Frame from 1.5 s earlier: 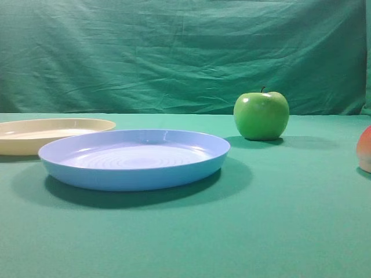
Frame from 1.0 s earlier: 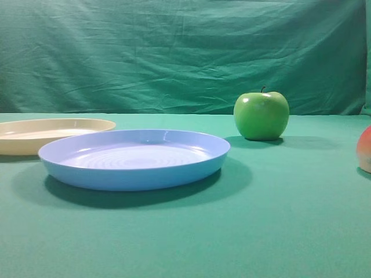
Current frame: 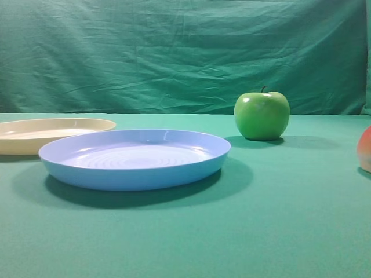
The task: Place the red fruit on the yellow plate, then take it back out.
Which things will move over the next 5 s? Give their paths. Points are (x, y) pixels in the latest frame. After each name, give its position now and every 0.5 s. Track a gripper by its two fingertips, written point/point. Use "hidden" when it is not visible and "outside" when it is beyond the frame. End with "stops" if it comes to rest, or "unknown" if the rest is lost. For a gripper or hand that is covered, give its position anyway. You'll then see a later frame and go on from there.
red peach-like fruit: (370, 148) (370, 148) (370, 148) (370, 148) (370, 148) (305, 123) (209, 88) (112, 52) (61, 95) (45, 123) (42, 124)
black robot gripper: outside outside outside outside (359, 161)/(370, 154) (290, 135)/(310, 126) (189, 97)/(220, 85) (88, 58)/(130, 44) (35, 99)/(83, 86) (24, 95)/(80, 89) (61, 0)/(108, 14)

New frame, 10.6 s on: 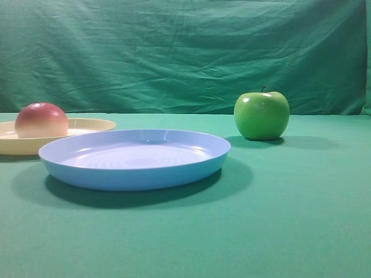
black robot gripper: outside outside outside (83, 9)/(134, 20) (43, 56)/(98, 67) (34, 100)/(84, 101) (28, 134)/(73, 127) outside outside outside outside

